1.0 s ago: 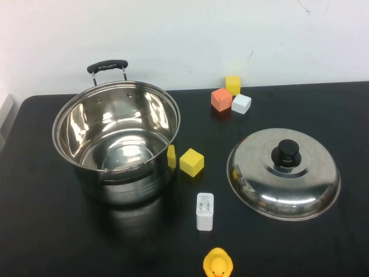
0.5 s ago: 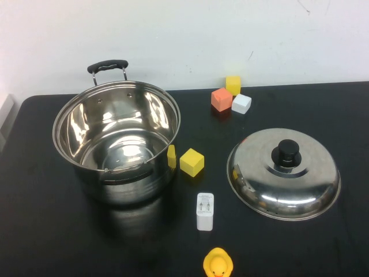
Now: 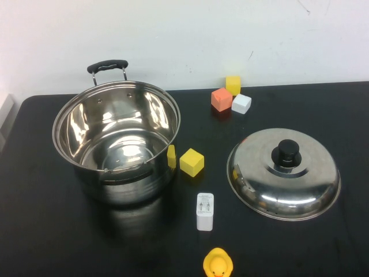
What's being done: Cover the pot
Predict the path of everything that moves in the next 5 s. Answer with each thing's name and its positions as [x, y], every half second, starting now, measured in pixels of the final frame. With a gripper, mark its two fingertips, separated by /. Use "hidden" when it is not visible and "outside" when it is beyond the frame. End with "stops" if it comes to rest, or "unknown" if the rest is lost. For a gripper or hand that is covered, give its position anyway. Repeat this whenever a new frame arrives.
steel pot lid with black knob: [284, 174] [284, 174] [284, 174] [284, 174] [284, 174] [284, 174] [287, 174] [214, 133] [141, 92] [117, 110] [121, 121]
robot's right gripper: outside outside outside outside [296, 115]/[331, 99] [271, 142]/[300, 129] [277, 149]/[293, 142] [249, 86]/[266, 71] [123, 57]/[137, 43] [101, 89]/[113, 76] [102, 97]/[114, 85]

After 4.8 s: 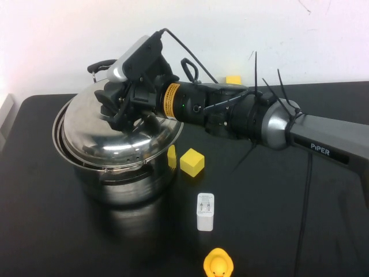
steel pot lid with black knob: [123, 121] [118, 121] [114, 122] [112, 125] [113, 126] [116, 128] stops
robot's right gripper: [104, 95]/[116, 83] [98, 99]/[110, 86] [93, 94]/[106, 81] [93, 101]/[106, 88] [94, 101]/[107, 89] [101, 107]/[114, 95] [98, 108]/[114, 92] [155, 47]/[163, 38] [330, 73]/[331, 73] outside outside

